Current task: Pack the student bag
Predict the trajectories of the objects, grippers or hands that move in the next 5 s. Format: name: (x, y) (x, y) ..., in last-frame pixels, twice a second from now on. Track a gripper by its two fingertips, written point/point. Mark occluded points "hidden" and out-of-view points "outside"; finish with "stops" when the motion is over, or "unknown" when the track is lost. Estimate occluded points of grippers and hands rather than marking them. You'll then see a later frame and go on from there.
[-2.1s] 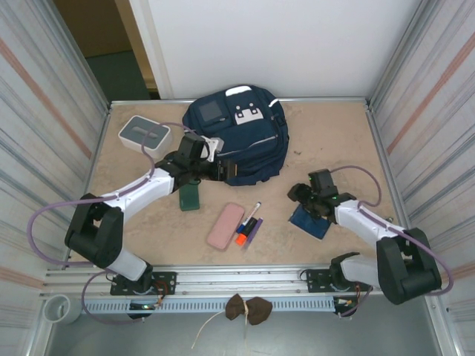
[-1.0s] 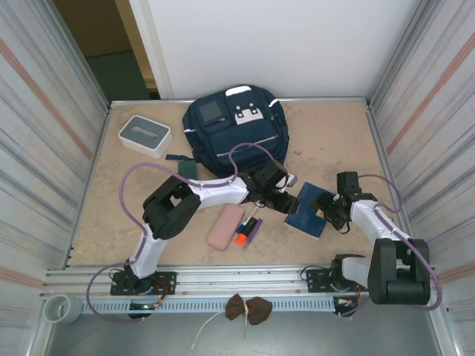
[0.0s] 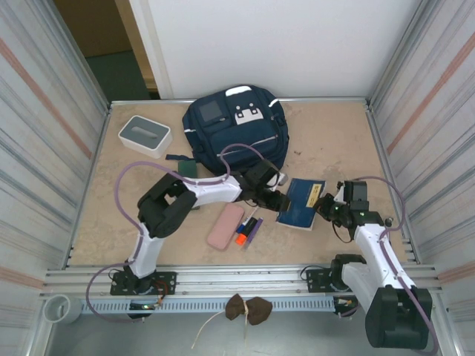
blue notebook with yellow label: (301, 204) (283, 179) (266, 158) (251, 136) (254, 124) (287, 128) (307, 137) (308, 150) (288, 154) (265, 148) (243, 130)
left gripper: (290, 201)/(286, 208) (275, 175)/(271, 180) (257, 155)/(253, 159) (240, 136)/(235, 141) (238, 127)/(233, 134) (245, 137)/(241, 145) (254, 149)/(250, 156) (257, 157)/(253, 161) (247, 129)/(244, 133) (239, 110)/(237, 115) (240, 108)/(238, 113)
right gripper: (318, 200)/(314, 208) (300, 179)/(300, 185) (284, 162)/(289, 168) (270, 149)/(279, 157) (257, 140)/(263, 146) (290, 138)/(294, 144) (310, 144)/(314, 150) (312, 157)/(315, 162) (293, 160)/(297, 164) (269, 155)/(273, 159) (249, 133)/(252, 137)

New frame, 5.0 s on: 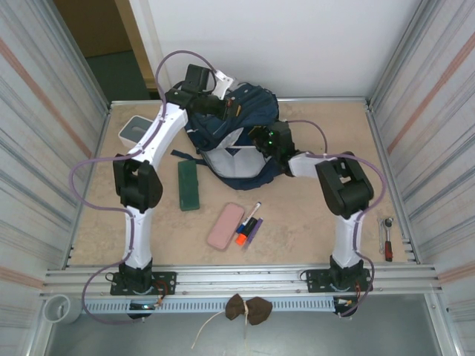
navy blue backpack: (237, 135) (238, 135) (239, 136) (245, 136) (271, 142) (278, 143) (277, 141) (273, 134) stops
left gripper: (240, 108)/(238, 113) (242, 106)/(240, 111) (244, 107)/(242, 112) (256, 115)/(254, 120) (266, 134)/(262, 141) (257, 163)/(254, 170) (249, 180)/(247, 185) (251, 174)/(249, 179) (249, 164)/(247, 168) (249, 158)/(246, 162) (249, 158)/(246, 162)
right gripper: (249, 133)/(252, 137) (243, 133)/(245, 139) (264, 139)/(261, 149) (283, 156)/(281, 162) (322, 151)/(320, 156) (319, 158)/(317, 164) (309, 162)/(307, 167) (307, 153)/(306, 158) (287, 165)/(286, 173) (261, 178)/(262, 188) (255, 178)/(257, 187)

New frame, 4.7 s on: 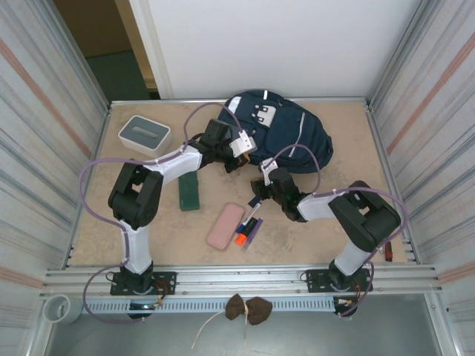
navy blue backpack: (275, 133) (275, 133) (275, 133) (274, 133) (274, 133) (272, 133) (267, 134) (262, 136) (259, 137) (257, 137) (253, 138)
left gripper: (249, 158)/(246, 162) (249, 158)/(246, 162) (249, 158)/(246, 162) (249, 159)/(246, 163) (253, 166)/(250, 170) (261, 174)/(259, 179) (253, 171)/(251, 176) (244, 168)/(242, 173) (255, 174)/(253, 178) (265, 179)/(263, 183) (253, 175)/(251, 179)
right gripper: (252, 180)/(255, 189) (257, 177)/(258, 185) (261, 174)/(261, 181) (274, 173)/(273, 180) (279, 174)/(280, 181) (280, 175)/(281, 182) (285, 174)/(285, 181) (290, 174)/(289, 181) stops

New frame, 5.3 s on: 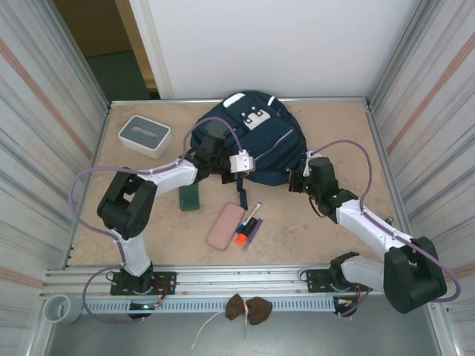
navy blue backpack: (250, 138) (248, 140) (246, 141) (246, 141) (245, 142) (243, 143) (242, 145) (241, 146) (247, 149) (252, 150) (251, 150)
left gripper: (246, 172)/(244, 176) (250, 174)/(248, 177) (273, 177)/(270, 181) (272, 177)/(269, 180) (271, 178)/(268, 181) (271, 179)/(268, 183) (267, 177)/(263, 181) (257, 171)/(252, 176) (248, 165)/(243, 172) stops
right gripper: (290, 173)/(289, 179) (287, 172)/(285, 180) (283, 174)/(281, 180) (282, 173)/(281, 180) (281, 172)/(280, 179) (280, 171)/(280, 178) (281, 170)/(280, 177) (284, 168)/(282, 176) (296, 163)/(293, 171) (302, 154)/(301, 161) (308, 136)/(304, 144)

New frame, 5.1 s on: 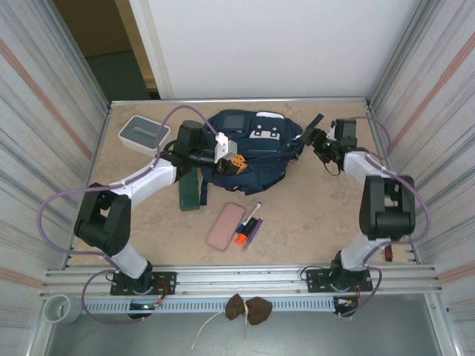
navy blue backpack: (251, 151) (258, 150) (274, 143) (270, 142) (270, 142) (258, 139) stops
left gripper: (247, 165)/(242, 171) (249, 166)/(244, 172) (237, 152)/(234, 159) (222, 143)/(219, 153) (247, 160)/(244, 170) (225, 145)/(223, 154) (252, 158)/(249, 168) (263, 174)/(257, 179) (266, 178)/(260, 182) (265, 178)/(259, 182) (263, 174)/(258, 178)
right gripper: (309, 132)/(305, 140) (310, 145)/(308, 151) (314, 162)/(312, 168) (299, 164)/(296, 171) (310, 154)/(307, 160) (278, 170)/(276, 177) (281, 162)/(279, 170) (286, 162)/(283, 169) stops

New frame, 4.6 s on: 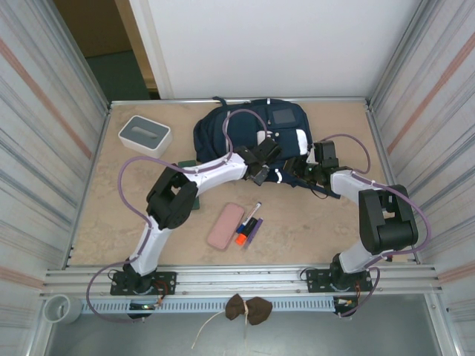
navy blue backpack: (254, 139) (254, 139) (254, 139) (254, 139) (254, 139) (254, 139) (254, 139) (254, 139) (255, 140) (259, 140) (264, 139)
left gripper: (265, 178)/(259, 182) (263, 173)/(257, 177) (262, 171)/(256, 176) (262, 171)/(256, 175) (259, 171)/(254, 176) (258, 172)/(253, 177) (259, 174)/(254, 178) (246, 168)/(241, 173) (252, 167)/(248, 173) (251, 166)/(247, 173) (244, 165)/(240, 171)
right gripper: (286, 162)/(284, 169) (286, 162)/(284, 169) (286, 162)/(284, 169) (286, 162)/(284, 169) (286, 162)/(284, 169) (286, 162)/(284, 169) (286, 162)/(284, 169) (300, 165)/(297, 171) (281, 161)/(279, 168) (279, 157)/(276, 164) (286, 154)/(284, 160)

